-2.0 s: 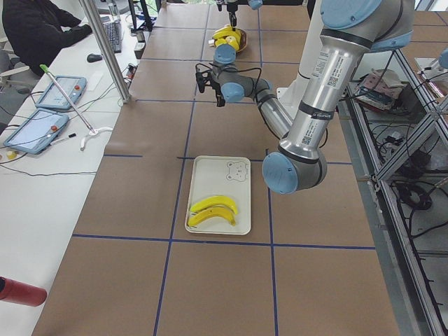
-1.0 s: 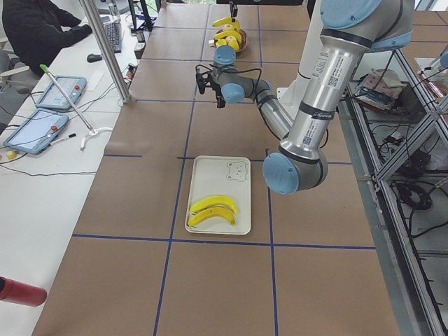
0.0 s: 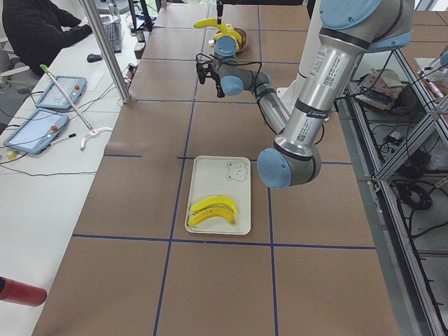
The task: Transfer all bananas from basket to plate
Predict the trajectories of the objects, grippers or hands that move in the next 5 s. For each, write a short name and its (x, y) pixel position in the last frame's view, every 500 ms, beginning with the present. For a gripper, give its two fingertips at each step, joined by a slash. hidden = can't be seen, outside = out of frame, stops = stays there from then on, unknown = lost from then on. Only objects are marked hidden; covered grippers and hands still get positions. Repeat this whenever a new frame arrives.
yellow banana: (210, 24) (218, 41) (227, 57) (227, 61) (227, 63) (227, 65) (225, 88) (222, 114) (219, 140) (216, 158) (214, 174)
robot's left gripper: (219, 95)/(215, 79) (220, 81)/(216, 63) (223, 75)/(220, 57) (226, 71)/(223, 53) (230, 70)/(227, 54) (232, 67)/(230, 60) (231, 68)/(230, 61) (220, 95)/(219, 88) (214, 142)/(213, 136) (214, 170)/(213, 164) (213, 181)/(211, 175)
robot's right gripper: (220, 26)/(220, 25) (232, 51)/(231, 50) (241, 60)/(240, 59) (243, 61)/(242, 60) (243, 61)/(242, 60) (243, 61)/(242, 60) (244, 58)/(242, 56) (239, 51)/(238, 49) (235, 50)/(235, 47) stops

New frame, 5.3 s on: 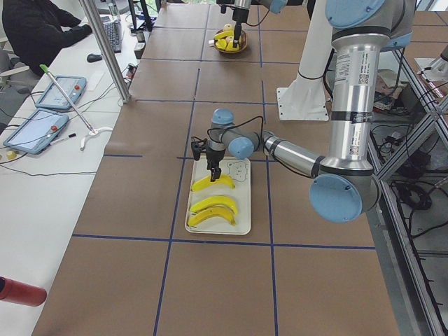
yellow banana: (228, 36) (228, 36) (228, 36) (228, 36) (228, 36) (228, 36) (228, 36) (228, 36) (228, 33) (226, 25) (218, 25)
robot's left gripper: (212, 180)/(209, 170) (213, 160)/(212, 145) (220, 122)/(218, 106) (226, 111)/(223, 95) stops
robot's right gripper: (235, 48)/(235, 45) (236, 44)/(236, 40) (239, 36)/(238, 30) (237, 29)/(235, 23) (235, 25)/(233, 22) (235, 29)/(235, 25) (237, 34)/(236, 30) (235, 36)/(234, 32) (235, 36)/(234, 34) (232, 25)/(231, 24) (225, 22)/(224, 22)

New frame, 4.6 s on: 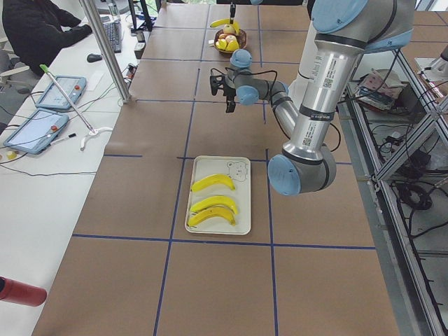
yellow banana: (226, 24) (217, 25) (217, 45) (219, 65) (224, 68) (228, 69) (229, 70) (229, 71) (230, 72) (228, 93) (225, 114)
robot's left gripper: (227, 112)/(225, 97) (227, 110)/(225, 95) (227, 96)/(225, 80) (227, 79)/(224, 61) (225, 77)/(222, 59) (222, 80)/(219, 62) (225, 79)/(222, 62) (227, 77)/(225, 63) (227, 75)/(226, 69) (227, 76)/(226, 70) (218, 96)/(217, 91)
robot's right gripper: (231, 24)/(231, 23) (223, 24)/(223, 24) (219, 49)/(219, 49) (230, 68)/(229, 69) (238, 71)/(236, 72) (241, 71)/(239, 72) (242, 72)/(240, 73) (243, 72)/(241, 73) (244, 69)/(241, 71) (246, 65)/(241, 68) (244, 58)/(241, 57)

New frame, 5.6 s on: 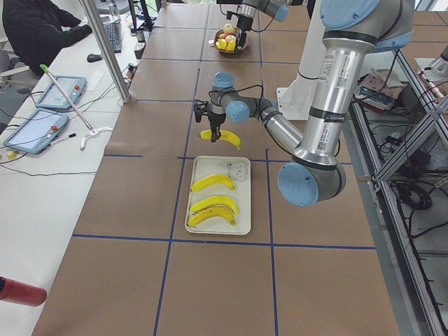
yellow banana: (222, 137) (221, 147) (220, 158) (219, 168) stops
robot's left gripper: (213, 141)/(212, 137) (212, 159)/(211, 155) (213, 165)/(211, 159) (210, 158)/(207, 144) (196, 159)/(198, 143) (177, 196)/(185, 177) (188, 238)/(195, 213) (201, 248)/(205, 223) (203, 249)/(206, 223) stops
robot's right gripper: (238, 55)/(236, 53) (237, 54)/(235, 52) (237, 53)/(235, 52) (229, 46)/(228, 42) (223, 29)/(220, 23) (216, 9)/(212, 4) (218, 1)/outside outside stops

